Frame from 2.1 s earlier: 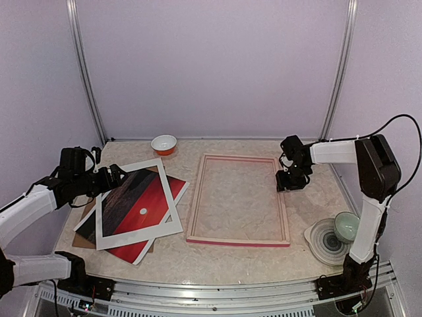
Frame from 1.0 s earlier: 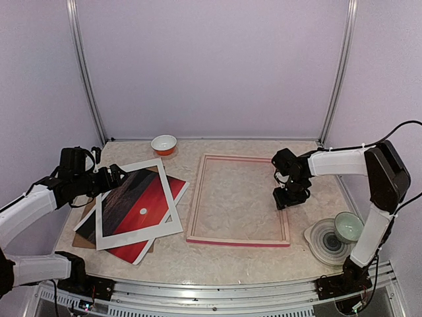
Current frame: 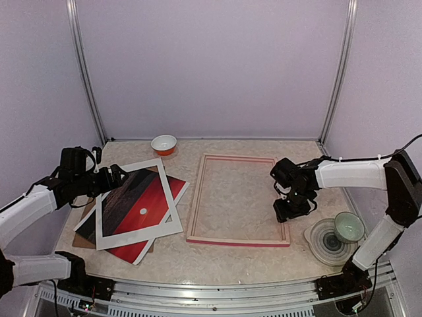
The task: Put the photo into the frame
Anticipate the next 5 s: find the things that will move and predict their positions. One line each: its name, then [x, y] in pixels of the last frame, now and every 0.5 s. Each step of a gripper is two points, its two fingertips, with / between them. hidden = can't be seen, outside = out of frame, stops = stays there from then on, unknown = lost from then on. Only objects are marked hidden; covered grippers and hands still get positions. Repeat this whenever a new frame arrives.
robot's right gripper: [278, 220]/[292, 216] [277, 234]/[291, 229] [267, 206]/[286, 199] [238, 176]/[260, 167] [223, 173]/[245, 165] [215, 171]/[236, 165] [201, 186]/[221, 177] [203, 196]/[223, 184] [195, 211]/[212, 194] [201, 227]/[215, 207] [218, 238]/[232, 216]

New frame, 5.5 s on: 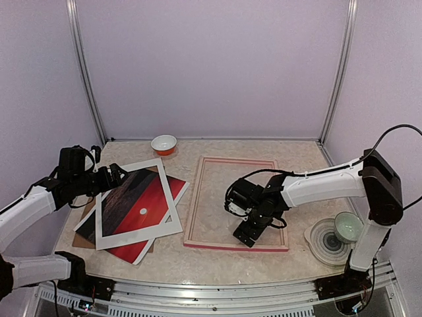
robot's left gripper: [108, 183]/[127, 174] [109, 183]/[128, 174] [110, 183]/[128, 174] [114, 183]/[133, 176] [125, 182]/[144, 178] [127, 183]/[147, 179] [122, 180]/[143, 175] [118, 185]/[139, 178] [116, 188]/[136, 178] [123, 191]/[144, 183] [129, 206]/[150, 199]
robot's right gripper: [242, 241]/[258, 220] [264, 233]/[284, 214] [276, 190]/[300, 184] [271, 186]/[288, 187] [274, 191]/[281, 191] [273, 178]/[280, 177] [278, 169]/[284, 168] [275, 166]/[281, 166] [275, 165]/[281, 164] [256, 157]/[277, 155] [190, 171]/[208, 168]

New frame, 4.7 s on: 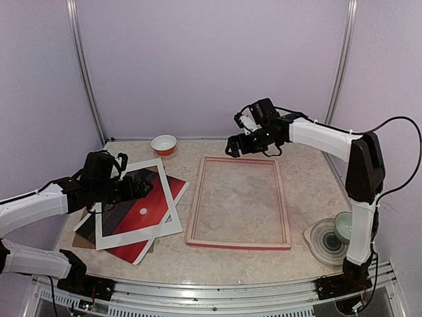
robot's left gripper: [131, 192]/[152, 187] [120, 210]/[141, 200] [102, 211]/[120, 195] [102, 216]/[118, 199] [105, 220]/[120, 204] [108, 220]/[123, 204] [112, 220]/[127, 205] [114, 220]/[129, 205] [110, 220]/[126, 204] [93, 221]/[110, 204] [95, 223]/[112, 206]
robot's right gripper: [228, 152]/[248, 149] [175, 183]/[193, 179] [162, 202]/[181, 200] [164, 209]/[182, 208] [162, 210]/[180, 211] [160, 211]/[177, 214] [162, 206]/[177, 213] [162, 206]/[174, 214] [165, 206]/[179, 212] stops

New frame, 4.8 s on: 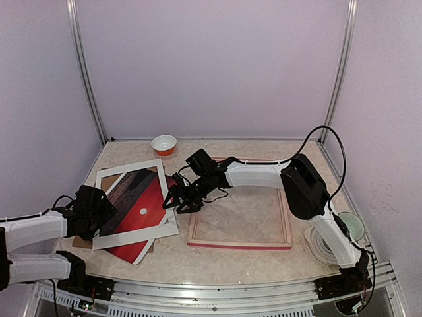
white mat board: [133, 203] [134, 201] [138, 200] [141, 200] [142, 199] [149, 195] [173, 190] [197, 193] [217, 192] [229, 193] [235, 192]
robot's left gripper: [94, 224]/[111, 207] [97, 222]/[114, 206] [102, 221]/[119, 206] [105, 222]/[122, 206] [105, 222]/[122, 206] [103, 212]/[120, 196] [100, 212]/[118, 196] [102, 214]/[120, 198] [103, 215]/[121, 199] [106, 216]/[124, 200] [108, 217]/[126, 202]
robot's right gripper: [165, 207]/[179, 212] [167, 206]/[182, 210] [165, 206]/[180, 212] [171, 210]/[180, 215] [179, 214]/[179, 214] [184, 204]/[184, 204] [208, 204]/[208, 204] [235, 210]/[235, 210] [256, 214]/[256, 214] [272, 215]/[272, 215] [276, 217]/[276, 217]

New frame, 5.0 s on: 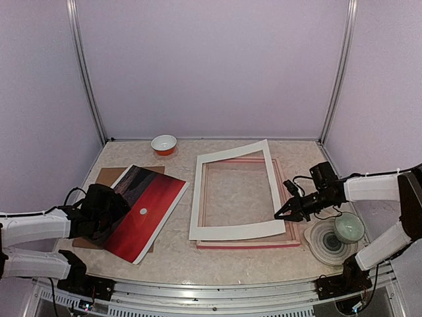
white mat board: [235, 192] [242, 182] [243, 190] [247, 194] [247, 195] [245, 198] stops
robot's right gripper: [276, 216]/[276, 216] [277, 200]/[277, 200] [282, 210]/[282, 210] [287, 214]/[287, 214] [286, 214]/[286, 214] [282, 211]/[291, 214] [287, 206]/[300, 208] [286, 203]/[296, 205] [281, 208]/[290, 209] [276, 210]/[286, 210] [269, 196]/[284, 194]

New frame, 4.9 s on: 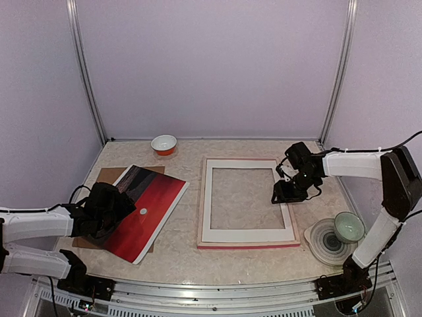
robot's right gripper: [272, 202]/[285, 201] [261, 178]/[285, 174] [259, 163]/[281, 163] [225, 174]/[241, 162] [178, 226]/[183, 196] [159, 245]/[157, 215] [147, 263]/[141, 238] [142, 272]/[136, 253] [139, 263]/[136, 253] [139, 259]/[138, 257] [140, 256]/[140, 256]

